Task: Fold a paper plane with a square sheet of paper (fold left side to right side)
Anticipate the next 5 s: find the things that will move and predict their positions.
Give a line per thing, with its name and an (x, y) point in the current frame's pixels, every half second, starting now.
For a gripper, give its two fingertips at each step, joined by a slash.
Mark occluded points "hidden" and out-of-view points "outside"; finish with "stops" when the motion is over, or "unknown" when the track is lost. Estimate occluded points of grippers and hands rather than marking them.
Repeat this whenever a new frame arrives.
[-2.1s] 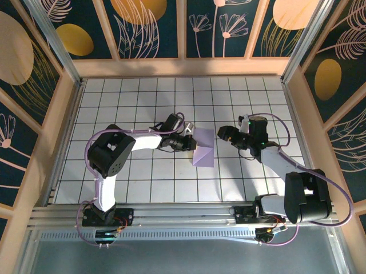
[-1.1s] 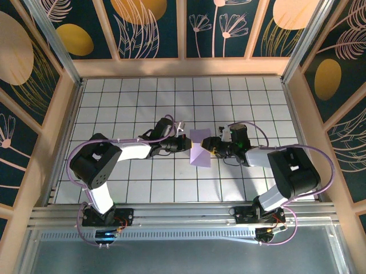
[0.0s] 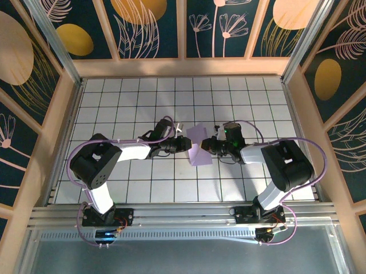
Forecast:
purple paper: (199, 146) (205, 123) (204, 100) (196, 100) (196, 101) (192, 107) (184, 131) (175, 145) (178, 149) (180, 151) (180, 151)
robot's left gripper: (189, 146)/(191, 145) (178, 128)/(189, 125) (188, 116)/(193, 114) (194, 115)/(196, 114) (194, 115)/(194, 115) (191, 116)/(191, 116) (181, 141)/(181, 141) (171, 153)/(171, 153) (177, 158)/(181, 160) (184, 151)/(195, 153) (175, 124)/(183, 122)
robot's right gripper: (200, 146)/(200, 146) (211, 120)/(211, 120) (206, 102)/(206, 102) (200, 105)/(200, 105) (202, 104)/(202, 104) (214, 106)/(221, 107) (235, 118)/(250, 125) (237, 123)/(253, 130) (236, 123)/(251, 130) (235, 124)/(249, 131) (209, 137)/(213, 139)

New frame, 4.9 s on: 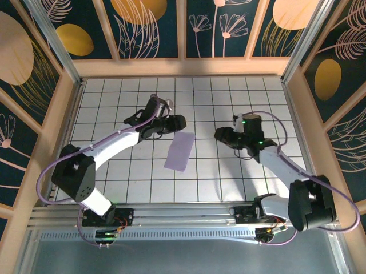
purple paper: (180, 151) (180, 151) (180, 151) (180, 151) (184, 149) (186, 148) stops
robot's left gripper: (176, 126)/(185, 123) (170, 114)/(175, 112) (168, 120)/(174, 118) (167, 133)/(172, 130) (169, 146)/(173, 143) (174, 151)/(179, 148) (175, 151)/(181, 148) (175, 151)/(182, 148) (177, 151)/(182, 148) (180, 150)/(183, 148) (181, 150)/(181, 150)
robot's right gripper: (214, 134)/(219, 137) (186, 149)/(186, 149) (186, 152)/(186, 152) (189, 154)/(189, 154) (195, 150)/(195, 150) (196, 149)/(196, 149) (196, 149)/(196, 149) (196, 149)/(197, 149) (196, 149)/(197, 148) (196, 149)/(196, 149) (194, 144)/(200, 142)

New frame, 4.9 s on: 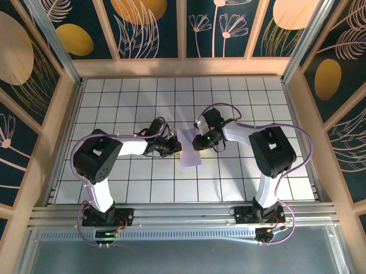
purple paper: (189, 147) (190, 147) (191, 148) (192, 148) (191, 148) (190, 149) (187, 151) stops
robot's left gripper: (181, 150)/(181, 150) (183, 149)/(183, 149) (185, 150)/(185, 150) (185, 150)/(185, 150) (185, 150)/(185, 150) (181, 151)/(185, 149) (177, 139)/(179, 139) (184, 149)/(184, 149) stops
robot's right gripper: (195, 148)/(198, 147) (193, 150)/(202, 144) (186, 175)/(195, 164) (184, 175)/(191, 163) (184, 167)/(187, 161) (186, 166)/(186, 166) (182, 167)/(182, 167) (180, 171)/(180, 171) (184, 167)/(184, 166) (190, 162)/(190, 162) (191, 158)/(191, 158)

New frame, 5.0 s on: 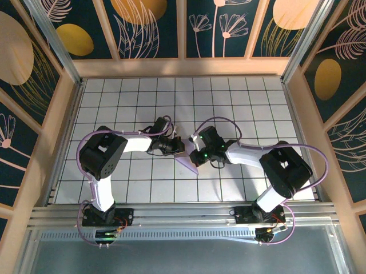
robot's left gripper: (184, 151)/(184, 151) (184, 151)/(184, 151) (184, 151)/(184, 151) (184, 151)/(184, 151) (180, 135)/(180, 135) (182, 153)/(182, 153) (185, 156)/(185, 156) (183, 159)/(183, 159) stops
robot's right gripper: (191, 158)/(191, 158) (193, 159)/(193, 158) (193, 158)/(193, 158) (193, 159)/(193, 159) (193, 159)/(193, 159) (193, 158)/(193, 158) (192, 158)/(193, 158) (192, 158)/(193, 158) (192, 158)/(192, 158) (194, 149)/(199, 148) (192, 167)/(192, 167)

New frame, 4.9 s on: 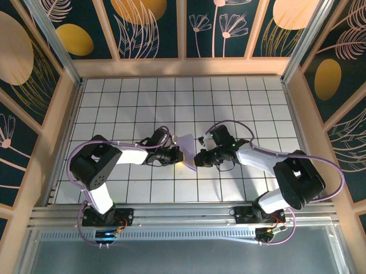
robot's right gripper: (194, 164)/(194, 164) (190, 167)/(190, 167) (191, 169)/(191, 169) (192, 171)/(192, 171) (193, 172)/(193, 172) (197, 176)/(197, 176) (191, 167)/(191, 167) stops

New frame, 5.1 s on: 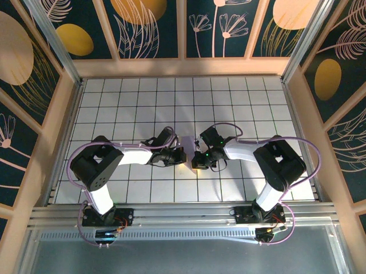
robot's left gripper: (185, 160)/(185, 160) (178, 156)/(178, 156) (171, 151)/(171, 151) (185, 154)/(185, 154) (185, 155)/(185, 155) (185, 155)/(185, 155) (184, 155)/(185, 155) (185, 156)/(185, 156) (183, 148)/(186, 147) (173, 138)/(177, 137) (172, 143)/(176, 142)
robot's right gripper: (194, 168)/(194, 168) (194, 167)/(194, 168) (194, 167)/(194, 167) (195, 166)/(195, 166) (195, 164)/(195, 164) (189, 162)/(189, 162) (189, 162)/(189, 162) (197, 172)/(197, 172) (202, 152)/(207, 153) (194, 152)/(200, 152) (191, 151)/(195, 151)

